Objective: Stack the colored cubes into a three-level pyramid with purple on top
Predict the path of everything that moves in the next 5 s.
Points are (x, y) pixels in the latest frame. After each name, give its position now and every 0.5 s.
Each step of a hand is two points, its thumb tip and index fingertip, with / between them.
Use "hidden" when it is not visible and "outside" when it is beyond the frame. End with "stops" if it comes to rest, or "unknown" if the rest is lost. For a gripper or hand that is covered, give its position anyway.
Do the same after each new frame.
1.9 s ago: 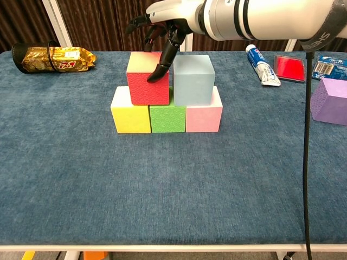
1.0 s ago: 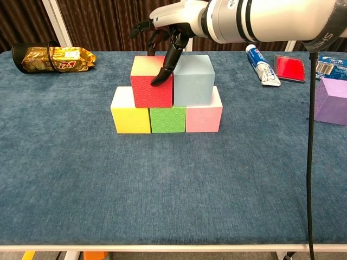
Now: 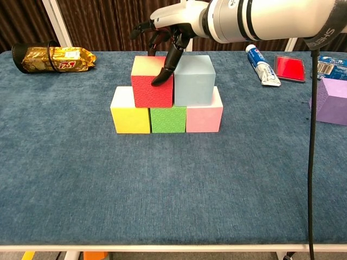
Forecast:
five-fingered robot hand: (153, 84)/(131, 38) (156, 86)/(131, 38) (205, 60)/(185, 11) (248, 71)/(229, 24) (237, 89)/(220, 41) (216, 88)/(201, 39) (210, 86)/(197, 36) (220, 86)/(208, 38) (226, 92)/(213, 46) (226, 101)/(213, 58) (221, 102)/(209, 60)

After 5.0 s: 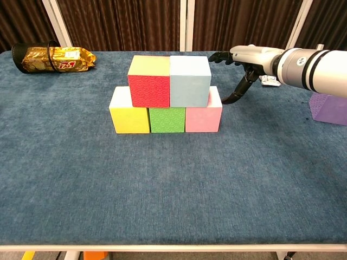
purple cube: (334, 101) (334, 101) (334, 101) (334, 101) (334, 101) (334, 101) (334, 101) (331, 88) (284, 36) (227, 16) (183, 30)
five-fingered robot hand: (221, 102)/(209, 60) (219, 103)/(206, 60) (219, 101)/(207, 58) (245, 84)/(229, 39) (318, 80)/(301, 30) (328, 107)/(311, 61) (337, 110)/(320, 67) (336, 94)/(323, 50) (292, 34)/(282, 15) (236, 13)/(224, 0) (187, 34)/(173, 0)

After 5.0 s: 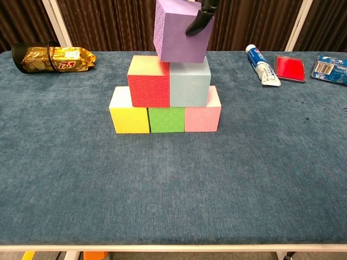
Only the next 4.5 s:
purple cube: (183, 30) (182, 32) (171, 38) (168, 41) (164, 42) stops
five-fingered robot hand: (187, 34)/(173, 0) (182, 36)/(167, 0) (171, 42)/(152, 0) (168, 44)/(149, 0) (165, 46)/(146, 0) (165, 46)/(146, 0) (164, 49)/(146, 3) (165, 52)/(146, 5) (184, 53)/(164, 7) (266, 29)/(255, 1)

